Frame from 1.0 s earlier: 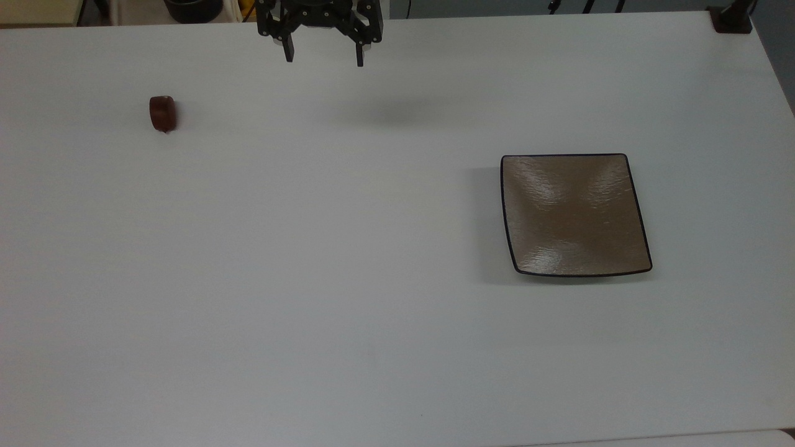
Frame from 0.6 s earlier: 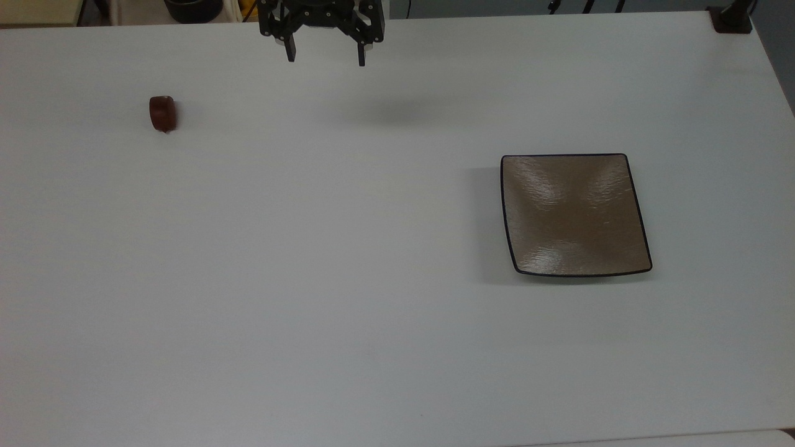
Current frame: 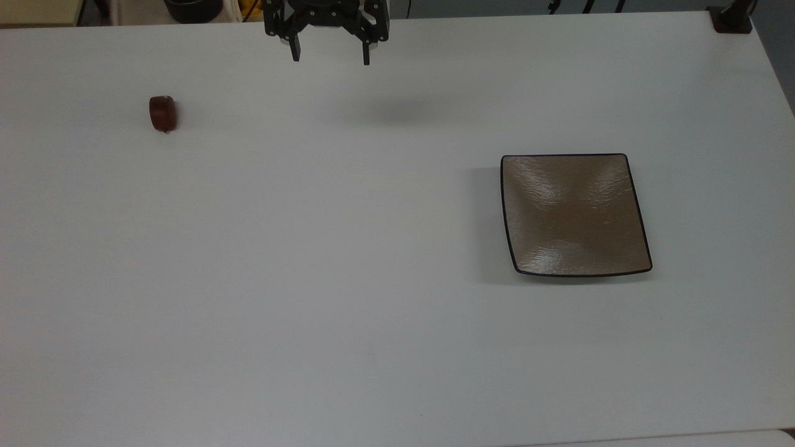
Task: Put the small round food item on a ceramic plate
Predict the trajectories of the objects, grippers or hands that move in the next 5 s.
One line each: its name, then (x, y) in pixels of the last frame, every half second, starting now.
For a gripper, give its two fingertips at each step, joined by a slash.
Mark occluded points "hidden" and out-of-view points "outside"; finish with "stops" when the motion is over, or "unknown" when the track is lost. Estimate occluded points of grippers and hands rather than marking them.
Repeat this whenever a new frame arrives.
small reddish-brown food item: (163, 114) (163, 114) (163, 114) (163, 114) (163, 114) (163, 114) (161, 114) (153, 115) (214, 130) (307, 144) (396, 157)
black two-finger gripper: (296, 60)/(366, 65) (272, 51)/(343, 59) (202, 47)/(271, 54) (153, 48)/(221, 46) (124, 65)/(189, 64) (127, 99)/(185, 96) (144, 109)/(175, 109) (141, 110)/(166, 110) (203, 124)/(226, 125) (296, 136)/(319, 140) (387, 147)/(410, 154)

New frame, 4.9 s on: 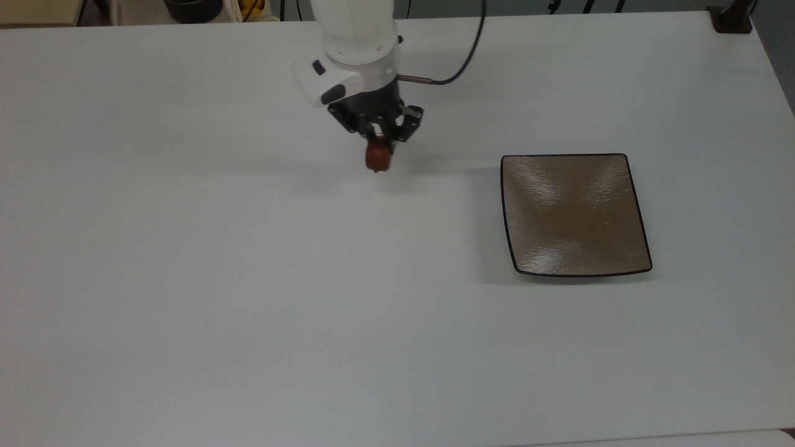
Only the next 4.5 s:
small reddish-brown food item: (379, 154) (461, 169) (549, 188) (567, 215) stops
black two-finger gripper: (370, 144)/(393, 150) (454, 158)/(475, 166) (540, 175)/(565, 186) (554, 192)/(593, 205) (547, 185)/(604, 199) (506, 127)/(572, 123) (430, 101)/(489, 96) (358, 58)/(426, 63) (338, 57)/(406, 61) (328, 58)/(395, 61)

